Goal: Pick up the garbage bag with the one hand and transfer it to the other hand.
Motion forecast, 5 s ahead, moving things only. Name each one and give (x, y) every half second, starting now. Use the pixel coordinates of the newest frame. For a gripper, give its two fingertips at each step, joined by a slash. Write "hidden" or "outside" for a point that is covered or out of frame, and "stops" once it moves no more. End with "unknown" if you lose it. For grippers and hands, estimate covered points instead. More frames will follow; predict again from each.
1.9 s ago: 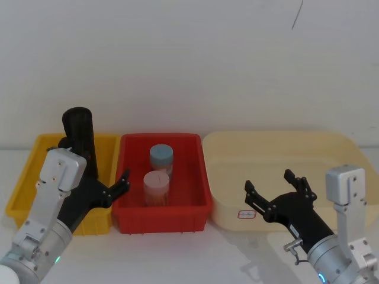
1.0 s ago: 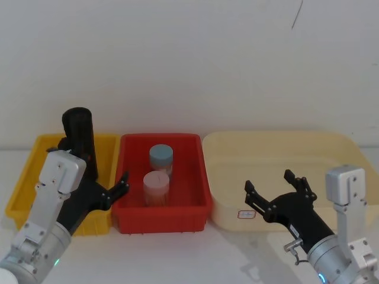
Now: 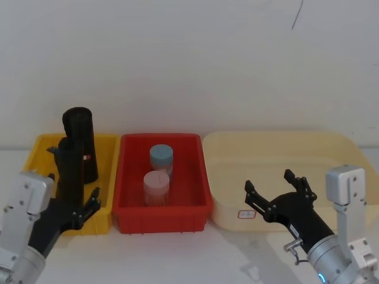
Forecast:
black garbage bag roll: (70, 175) (70, 175) (70, 175) (70, 175) (68, 175) (67, 175) (74, 162) (103, 143) (146, 137) (178, 139) (190, 139)
robot's left gripper: (57, 177)/(98, 192) (50, 174)/(91, 188) (51, 170)/(91, 183) (54, 166)/(93, 180) (54, 164)/(89, 177) (62, 166)/(82, 173) (70, 153)/(86, 160) (100, 131)/(115, 140) (147, 125)/(161, 135) (180, 128)/(194, 139) (191, 128)/(204, 140)

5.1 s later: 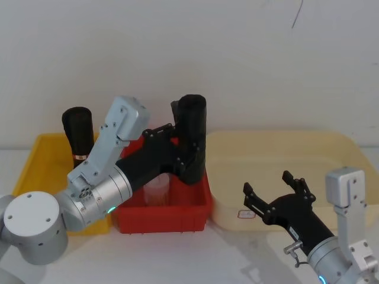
robot's right gripper: (246, 188)/(283, 175) (235, 196)/(271, 179) (229, 198)/(264, 180) (225, 205)/(260, 185) (216, 204)/(253, 184) (209, 193)/(245, 175) (206, 186)/(242, 169) (207, 185)/(243, 168) (206, 184)/(242, 167) (200, 184)/(235, 166) (192, 184)/(228, 165)

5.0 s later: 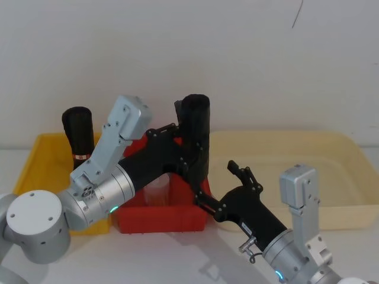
black garbage bag roll: (194, 139) (194, 139) (194, 139) (194, 139) (194, 139) (194, 139) (194, 139) (203, 134) (213, 129) (233, 122) (256, 120)
robot's left gripper: (196, 128)/(208, 140) (196, 128)/(208, 140) (196, 128)/(208, 140) (196, 128)/(208, 140) (196, 128)/(208, 140) (195, 128)/(208, 140) (195, 128)/(208, 140) (193, 125)/(213, 143) (187, 120)/(218, 149) stops
robot's right gripper: (192, 184)/(228, 165) (183, 177)/(219, 159) (179, 173)/(215, 155) (175, 171)/(210, 153) (164, 162)/(199, 144) (159, 153)/(189, 138) (166, 148)/(185, 139) (172, 143)/(191, 135) (187, 138)/(207, 132) (214, 131)/(233, 127) (240, 127)/(260, 126)

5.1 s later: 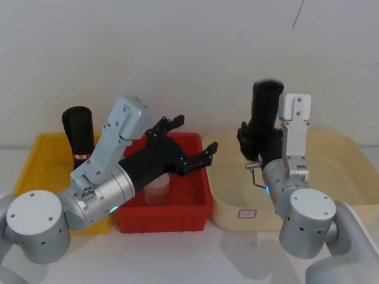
black garbage bag roll: (261, 120) (264, 156) (280, 164) stops
robot's left gripper: (186, 120)/(218, 149) (186, 120)/(218, 149) (166, 119)/(200, 147) (141, 122)/(177, 148) (126, 126)/(164, 151) (117, 129)/(156, 153) (113, 131)/(153, 155) stops
robot's right gripper: (245, 126)/(267, 126) (262, 126)/(299, 129) (273, 126)/(310, 131) (276, 127)/(313, 132) stops

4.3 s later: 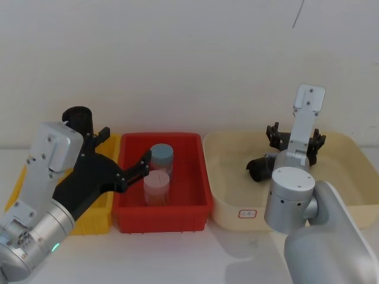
robot's left gripper: (112, 132)/(151, 156) (112, 132)/(151, 156) (107, 139)/(145, 161) (92, 154)/(130, 173) stops
robot's right gripper: (277, 127)/(314, 132) (277, 127)/(314, 132) (280, 130)/(317, 135) (280, 140)/(318, 143) (273, 153)/(312, 151) (258, 171)/(297, 164) (247, 186)/(284, 174) (246, 185)/(284, 174) (224, 184)/(262, 170) (186, 188)/(223, 169) (163, 193)/(198, 170)

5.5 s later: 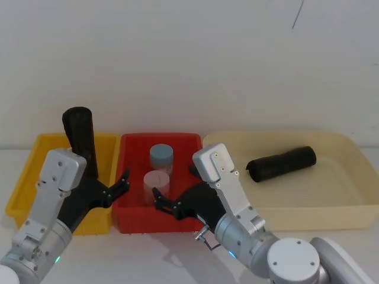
toothpick jar with pink lid: (156, 189) (156, 189) (156, 189) (156, 189) (157, 189) (160, 185) (178, 162) (214, 134) (232, 152) (251, 170) (266, 185)
robot's right gripper: (155, 193)/(188, 170) (150, 196)/(181, 174) (144, 194)/(176, 172) (139, 192)/(171, 172) (139, 189)/(167, 172) (145, 182)/(167, 170) (165, 150)/(189, 140) (207, 117)/(232, 111) (245, 136)/(270, 130) (248, 160)/(282, 151) (248, 144)/(284, 137)

